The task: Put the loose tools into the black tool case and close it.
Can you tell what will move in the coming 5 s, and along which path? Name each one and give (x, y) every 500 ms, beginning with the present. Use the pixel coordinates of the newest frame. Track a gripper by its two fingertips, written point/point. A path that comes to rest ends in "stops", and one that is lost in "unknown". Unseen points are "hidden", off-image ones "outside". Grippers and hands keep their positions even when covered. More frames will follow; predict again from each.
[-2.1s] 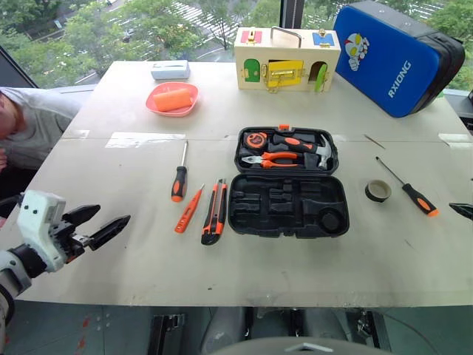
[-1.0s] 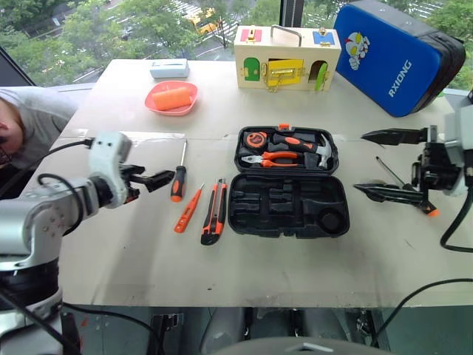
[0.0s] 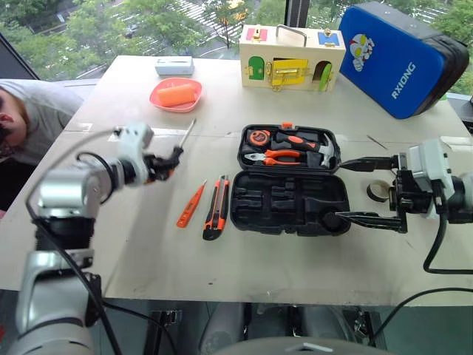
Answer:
black and orange screwdriver: (177, 152) (250, 155) (280, 179) (281, 179) (279, 177) (275, 175) (271, 175) (271, 175) (271, 175) (268, 174) (276, 174)
black and orange screwdriver: (415, 192) (417, 193) (417, 193) (418, 194) (418, 194) (415, 193) (412, 191) (412, 190) (414, 187) (398, 167) (299, 178)
left gripper: (169, 160)/(179, 161) (239, 154)/(239, 163) (267, 175)/(265, 184) (273, 175)/(270, 183) (279, 173)/(276, 179) (280, 168)/(277, 175) (269, 160)/(266, 184) (262, 156)/(260, 195) (263, 156)/(261, 197) (251, 158)/(251, 197) (230, 170)/(232, 207)
right gripper: (338, 165)/(334, 214) (363, 178)/(354, 221) (372, 185)/(359, 226) (374, 184)/(359, 224) (373, 183)/(359, 222) (381, 182)/(363, 219) (431, 193)/(408, 226) (465, 205)/(440, 229) (432, 192)/(408, 202) (410, 174)/(399, 182) (310, 174)/(306, 189)

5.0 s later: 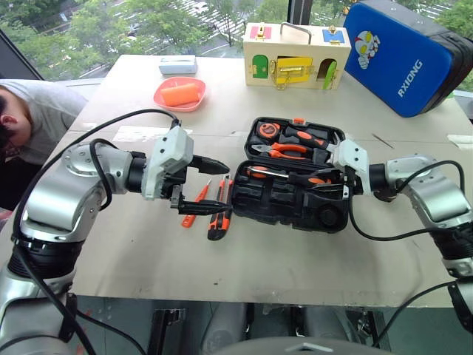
black and orange screwdriver: (299, 178) (302, 182) (302, 185) (303, 187) (301, 187) (301, 187) (303, 187) (307, 189) stops
orange voltage tester pen: (196, 205) (192, 207) (190, 208) (189, 209) (188, 209) (187, 209) (189, 208) (193, 207) (193, 206) (195, 204) (200, 206)
roll of black tape: (385, 192) (381, 190) (380, 189) (378, 188) (377, 188) (376, 187) (377, 188) (382, 190) stops
left gripper: (230, 170)/(232, 207) (231, 167)/(235, 204) (232, 164)/(237, 202) (232, 163)/(237, 200) (233, 162)/(238, 200) (213, 171)/(224, 204) (136, 207)/(164, 223) (146, 212)/(176, 218) (179, 200)/(199, 204) (192, 196)/(200, 199) (190, 186)/(193, 189)
right gripper: (310, 174)/(306, 189) (308, 173)/(303, 191) (302, 170)/(298, 193) (290, 174)/(288, 189) (281, 179)/(281, 184) (281, 171)/(283, 185) (291, 150)/(295, 199) (304, 162)/(307, 209) (309, 167)/(308, 214) (311, 170)/(309, 217) (315, 176)/(314, 223)

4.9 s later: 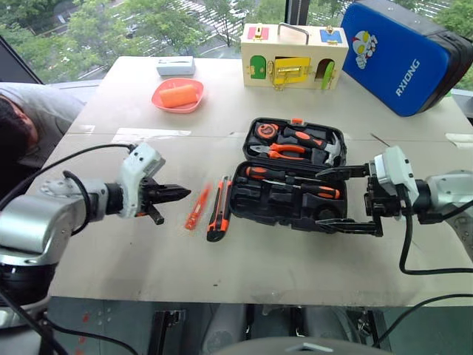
orange voltage tester pen: (197, 208) (200, 205) (202, 204) (203, 196) (206, 183) (245, 172) (262, 183) stops
left gripper: (188, 189)/(191, 192) (193, 193)/(201, 196) (197, 202)/(212, 204) (201, 195)/(211, 199) (203, 181)/(208, 189) (240, 171)/(239, 179) (260, 180)/(257, 189) (258, 173)/(253, 189) (250, 161)/(244, 185) (257, 169)/(253, 183) (263, 176)/(261, 181)
right gripper: (315, 175)/(314, 222) (314, 174)/(313, 221) (314, 172)/(311, 218) (314, 177)/(311, 223) (314, 187)/(314, 235) (320, 190)/(314, 237) (327, 188)/(318, 234) (329, 185)/(318, 230) (328, 182)/(317, 226) stops

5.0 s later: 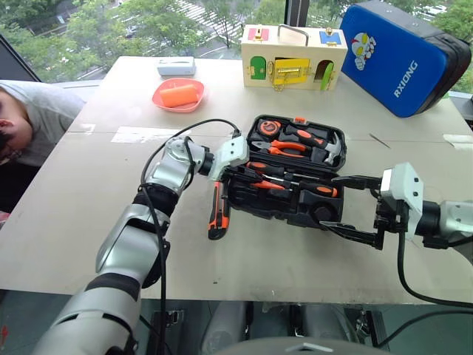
orange voltage tester pen: (264, 184) (254, 183) (263, 183) (259, 183) (268, 182) (256, 184) stops
orange and black utility knife: (220, 207) (211, 211) (221, 207) (217, 209) (224, 203) (197, 204) (239, 200) (265, 200) stops
roll of black tape: (382, 191) (372, 186) (383, 191) (379, 189) (388, 194) (375, 188) stops
left gripper: (263, 176)/(261, 181) (235, 166)/(237, 177) (149, 217)/(174, 231) (194, 214)/(220, 220) (216, 209)/(233, 211) (191, 209)/(204, 212) (227, 200)/(230, 208) (251, 196)/(248, 207) (251, 192)/(242, 208) (258, 186)/(255, 191) (258, 192)/(254, 197)
right gripper: (330, 180)/(319, 223) (329, 173)/(316, 215) (313, 174)/(310, 220) (312, 179)/(308, 225) (310, 180)/(305, 226) (313, 180)/(307, 225) (323, 188)/(315, 234) (330, 196)/(320, 243) (332, 189)/(319, 234) stops

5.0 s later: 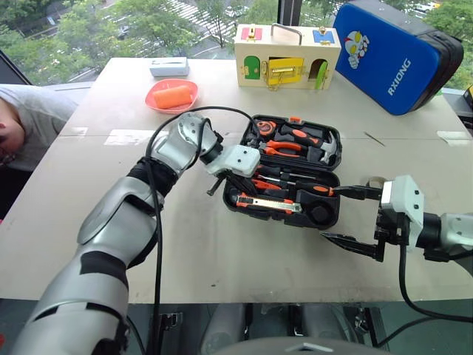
black and orange screwdriver: (270, 171) (271, 171) (276, 171) (274, 171) (271, 171) (270, 171) (270, 171) (271, 171) (271, 171) (272, 171) (270, 182)
black and orange screwdriver: (304, 186) (305, 187) (309, 188) (307, 187) (305, 187) (304, 186) (303, 186) (305, 186) (305, 187) (305, 187) (305, 198)
orange voltage tester pen: (258, 183) (259, 183) (264, 183) (262, 183) (259, 183) (258, 183) (258, 183) (259, 183) (260, 183) (260, 183) (258, 197)
orange and black utility knife: (265, 203) (266, 203) (271, 203) (269, 203) (266, 203) (265, 203) (265, 203) (266, 203) (267, 203) (267, 203) (266, 217)
roll of black tape: (378, 188) (379, 188) (384, 191) (383, 189) (381, 188) (378, 187) (336, 202) (323, 206) (323, 209) (322, 213) (325, 226)
black tool case: (285, 173) (287, 174) (291, 175) (289, 174) (286, 173) (285, 173) (285, 173) (286, 173) (287, 173) (287, 174) (286, 185)
left gripper: (258, 192)/(254, 197) (253, 170)/(251, 185) (253, 146)/(251, 182) (262, 160)/(262, 196) (268, 166)/(267, 204) (270, 172)/(269, 212) (261, 187)/(261, 226) (257, 187)/(257, 224) (250, 178)/(252, 212) (243, 169)/(248, 200) (223, 176)/(228, 192)
right gripper: (331, 189)/(319, 234) (345, 188)/(331, 229) (399, 193)/(375, 223) (408, 199)/(389, 218) (383, 190)/(373, 200) (371, 186)/(364, 192) (330, 206)/(323, 216) (321, 202)/(315, 216) (329, 189)/(325, 214) (336, 175)/(334, 212) (347, 187)/(345, 205)

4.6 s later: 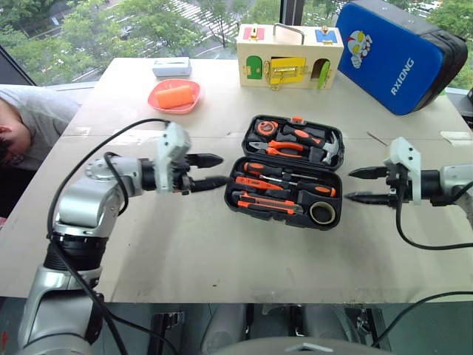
black and orange screwdriver: (272, 171) (270, 185) (268, 200) (268, 212) (269, 214) (271, 217) (270, 210) (272, 202) (273, 197) (268, 192) hidden
black and orange screwdriver: (305, 187) (306, 201) (306, 216) (308, 227) (309, 228) (311, 230) (310, 222) (311, 213) (311, 206) (305, 203) hidden
orange voltage tester pen: (260, 183) (258, 200) (256, 217) (256, 231) (257, 234) (259, 237) (259, 230) (262, 222) (263, 216) (256, 208) hidden
orange and black utility knife: (267, 203) (266, 221) (265, 240) (267, 255) (269, 258) (271, 261) (271, 254) (274, 244) (275, 237) (267, 229) hidden
roll of black tape: (322, 213) (325, 230) (328, 247) (333, 259) (335, 261) (337, 263) (337, 253) (338, 242) (338, 233) (329, 229) hidden
black tool case: (287, 174) (286, 188) (285, 202) (286, 213) (287, 215) (289, 217) (289, 206) (290, 192) (292, 188) (289, 207) (294, 224)
left gripper: (224, 160)/(231, 179) (222, 180)/(227, 195) (221, 201)/(223, 210) (222, 213)/(222, 219) (227, 191)/(227, 196) (231, 169)/(231, 172) (235, 164)/(236, 168) (234, 158)/(236, 163) (232, 160)/(235, 164) (213, 185)/(219, 190) (186, 214)/(195, 224)
right gripper: (348, 174)/(344, 196) (347, 191)/(345, 207) (346, 208)/(346, 218) (346, 215)/(347, 222) (342, 197)/(341, 202) (337, 178)/(336, 182) (338, 166)/(336, 170) (343, 153)/(341, 158) (349, 154)/(346, 158) (359, 198)/(357, 208) (367, 267)/(373, 296)

